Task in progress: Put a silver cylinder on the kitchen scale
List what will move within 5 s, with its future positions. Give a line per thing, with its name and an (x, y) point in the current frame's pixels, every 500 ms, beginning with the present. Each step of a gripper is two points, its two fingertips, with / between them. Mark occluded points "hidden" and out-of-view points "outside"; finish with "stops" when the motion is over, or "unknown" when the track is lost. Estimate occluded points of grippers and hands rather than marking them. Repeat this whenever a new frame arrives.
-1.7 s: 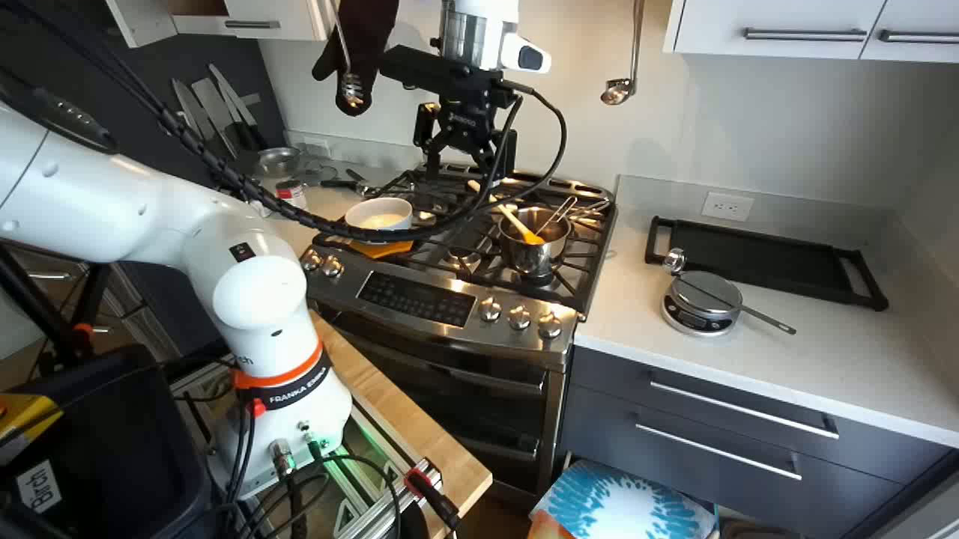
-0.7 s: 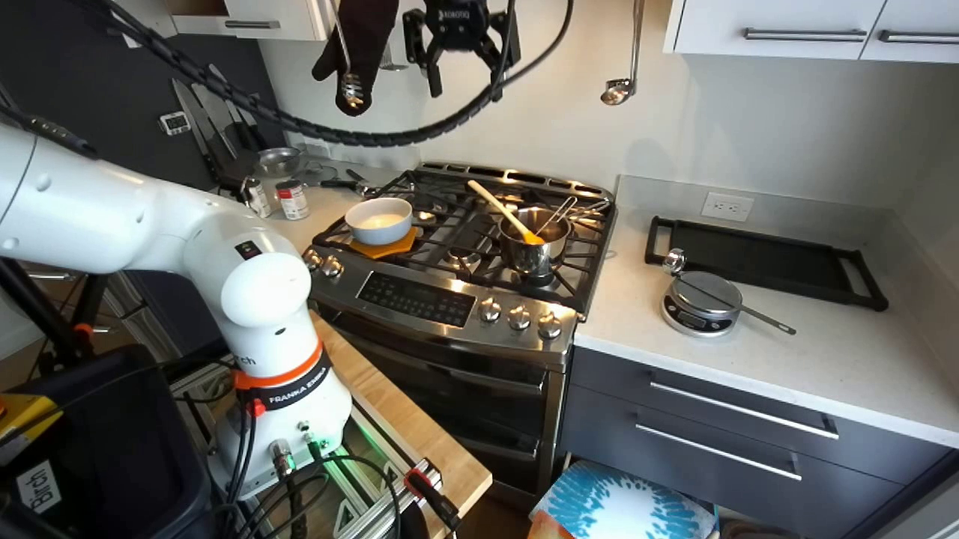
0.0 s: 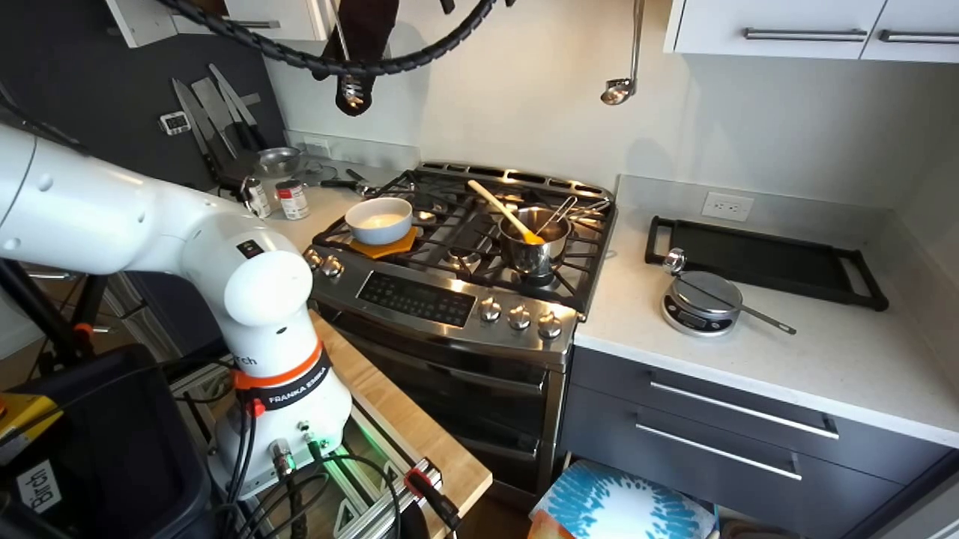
gripper: (510, 7)/(453, 15) outside outside outside outside outside outside outside outside outside outside

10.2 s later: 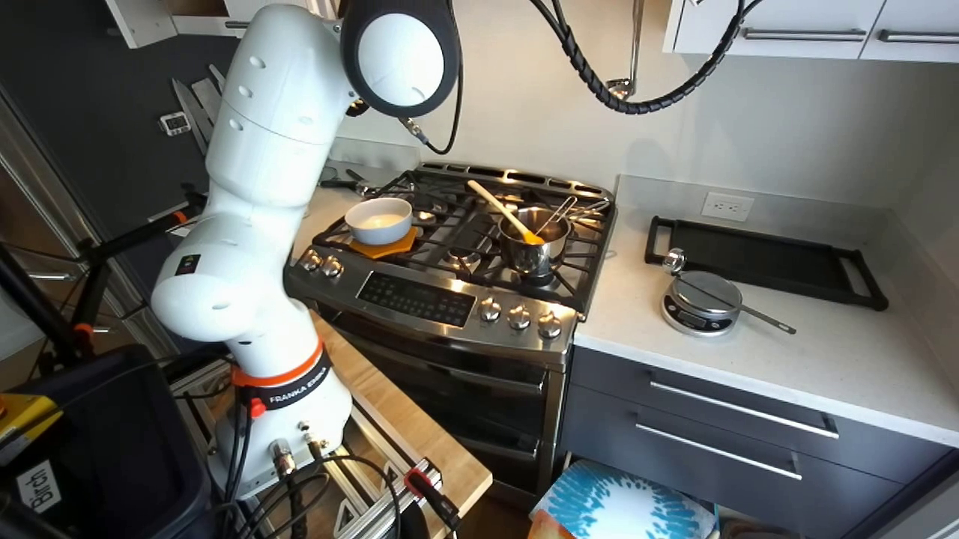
silver cylinder: hidden hidden (745, 82) (718, 125) (724, 137) (711, 187) (695, 244) (691, 259) (687, 271) (691, 264) (700, 269)
gripper: outside outside (765, 74)/(757, 64) (727, 138)/(723, 129) (737, 140)/(733, 131) (731, 217)/(728, 207) (702, 271)/(699, 261) (704, 266)/(699, 255) (694, 281)/(685, 270) (701, 272)/(693, 262) (715, 276)/(708, 265)

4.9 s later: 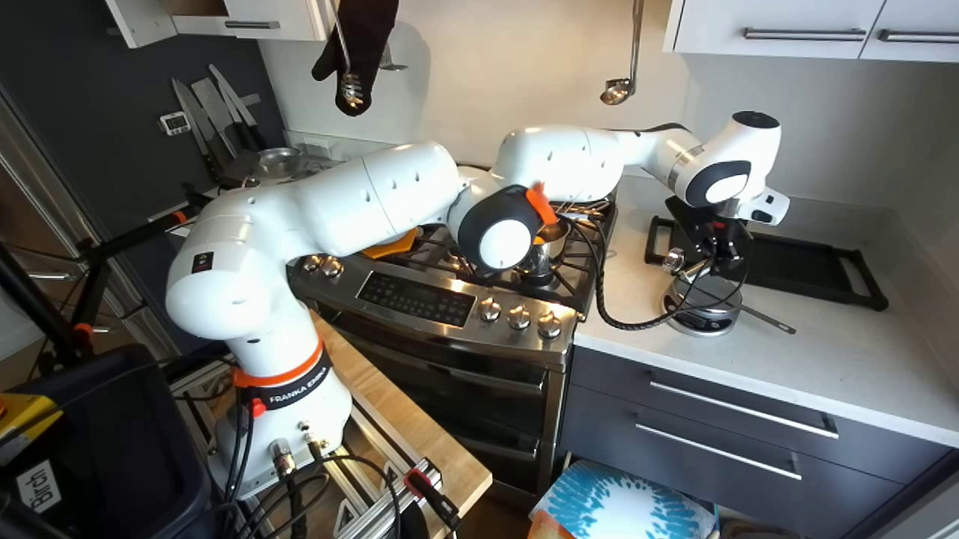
gripper: (715, 275)/(707, 264) (714, 279)/(707, 266) (720, 284)/(708, 257) (710, 279)/(691, 253) (708, 273)/(677, 249) (696, 268)/(665, 246) (689, 264)/(655, 245) (686, 272)/(660, 251) (689, 277)/(670, 255) (709, 289)/(693, 266) (751, 348)/(746, 319)

